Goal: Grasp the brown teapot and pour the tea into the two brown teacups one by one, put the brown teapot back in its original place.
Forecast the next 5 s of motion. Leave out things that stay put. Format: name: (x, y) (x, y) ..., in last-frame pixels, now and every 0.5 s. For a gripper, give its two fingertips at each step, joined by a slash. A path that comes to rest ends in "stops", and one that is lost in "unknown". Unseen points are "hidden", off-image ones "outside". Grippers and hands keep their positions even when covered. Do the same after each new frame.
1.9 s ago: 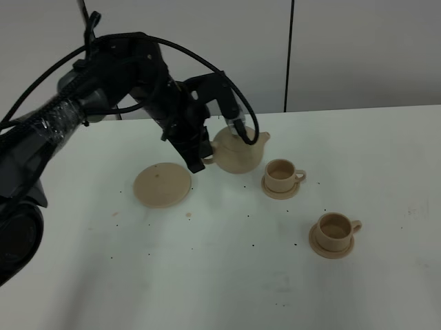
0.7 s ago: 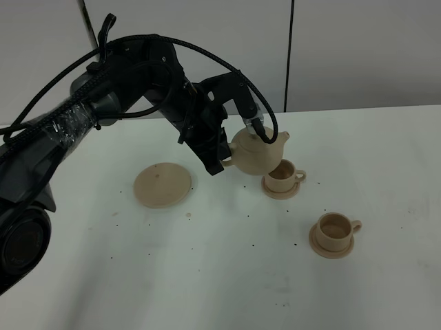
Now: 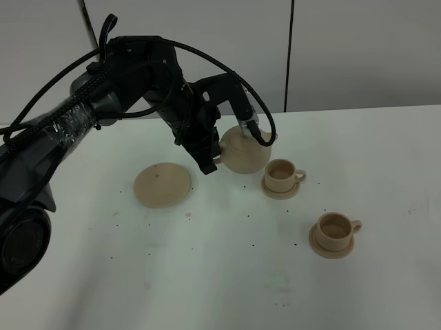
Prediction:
brown teapot: (245, 149) (237, 157) (222, 157) (226, 153) (230, 149) (231, 145) (240, 145) (243, 146) stops
black robot gripper: (219, 155)/(217, 150) (211, 161)/(209, 156) (196, 159)/(195, 155) (201, 153)/(200, 148) (205, 147)/(205, 142) (208, 143)/(207, 138) (217, 142)/(216, 137) (220, 142)/(219, 138) (220, 142)/(219, 138) (219, 139)/(218, 134) (221, 136)/(220, 132)

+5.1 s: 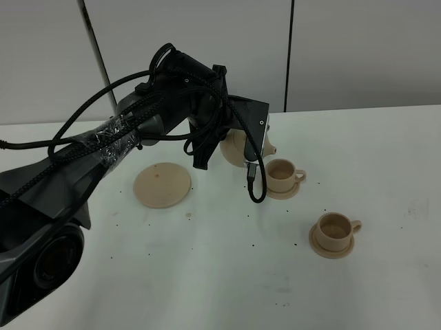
black robot gripper: (221, 136)/(220, 131) (222, 135)/(221, 131) (222, 135)/(222, 130) (224, 134)/(224, 129) (225, 133)/(225, 128) (224, 132)/(224, 127) (226, 130)/(226, 125) (230, 129)/(230, 124) (230, 128)/(230, 123) stops

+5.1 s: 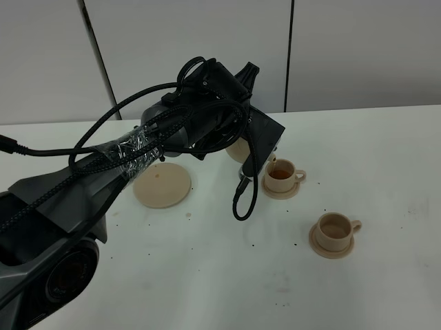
black robot gripper: (227, 126)/(227, 121) (228, 124)/(228, 119) (229, 123)/(229, 118) (229, 121)/(229, 116) (234, 123)/(234, 118) stops

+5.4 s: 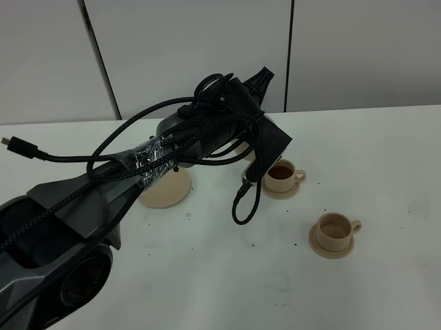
brown teapot: (257, 138) (258, 138) (259, 145) (256, 150) (252, 150) (249, 149) (246, 148) (248, 149) (252, 152) (271, 160) (301, 175)
black robot gripper: (236, 122)/(236, 118) (238, 122)/(238, 118) (237, 131)/(237, 126) (233, 138)/(233, 133) (228, 142)/(227, 137) (225, 145)/(224, 140) (223, 147)/(221, 142) (223, 152)/(221, 147) (226, 155)/(224, 150) (244, 162)/(242, 157) (273, 175)/(271, 169)

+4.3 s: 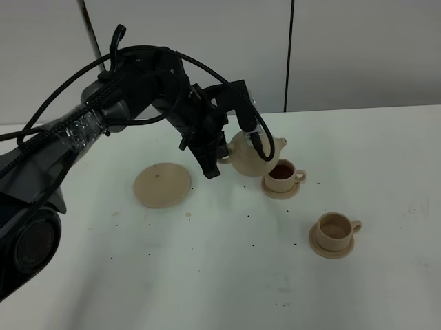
brown teapot: (254, 153) (293, 169) (304, 181) (305, 192) (300, 194) (300, 194) (299, 193) (302, 193) (304, 193) stops
black robot gripper: (227, 155)/(225, 151) (265, 170)/(263, 164) (275, 180)/(273, 175) (276, 187)/(274, 182) (272, 185)/(271, 179) (273, 182)/(272, 177) (273, 179)/(273, 174) (277, 178)/(277, 172) (280, 175)/(280, 170) (283, 172)/(283, 167) (284, 171)/(284, 165)

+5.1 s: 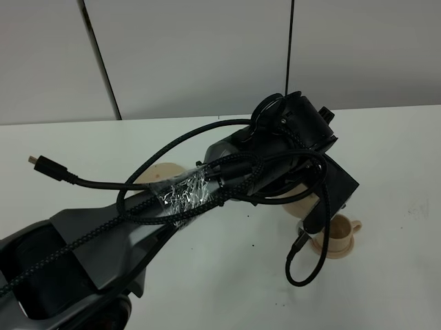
black robot gripper: (284, 171)/(284, 165) (287, 168)/(287, 163) (284, 166)/(284, 161) (285, 163)/(285, 157) (290, 164)/(290, 158) (289, 162)/(289, 157) (290, 161)/(290, 155) (291, 160)/(291, 154) (292, 159)/(292, 153) stops

